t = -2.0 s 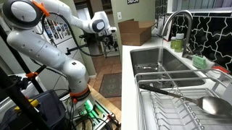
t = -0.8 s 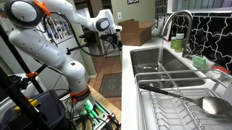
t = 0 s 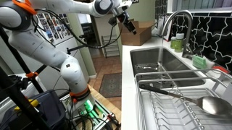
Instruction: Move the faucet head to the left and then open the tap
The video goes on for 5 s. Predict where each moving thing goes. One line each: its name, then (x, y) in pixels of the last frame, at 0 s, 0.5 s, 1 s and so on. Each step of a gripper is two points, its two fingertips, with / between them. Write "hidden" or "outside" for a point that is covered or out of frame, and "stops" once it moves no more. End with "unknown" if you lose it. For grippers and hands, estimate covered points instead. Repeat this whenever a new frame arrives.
gripper: (136, 34)/(131, 32) (135, 33)/(131, 30) (140, 31)/(136, 30) (154, 27)/(147, 27) (162, 23)/(154, 25) (167, 24)/(157, 25) (168, 25)/(158, 26) (165, 25)/(156, 26) (163, 25)/(154, 25) (163, 24)/(153, 24) (159, 15)/(149, 18)

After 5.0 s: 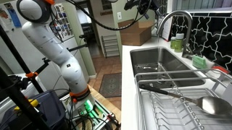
gripper: (159, 15)/(149, 18) (161, 11)/(151, 15) (168, 18)/(158, 20) (185, 31)/(172, 31) (192, 36)/(179, 35) (194, 36)/(181, 35) (191, 44)/(179, 42) (191, 47)/(180, 44) (190, 46)/(179, 43) (190, 47)/(179, 43) (189, 43)/(177, 40)

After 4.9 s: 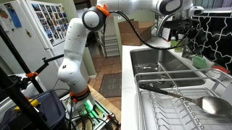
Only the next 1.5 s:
gripper: (190, 43)/(178, 41) (181, 40)/(169, 37) (179, 39)/(167, 36) (166, 25)/(156, 25)

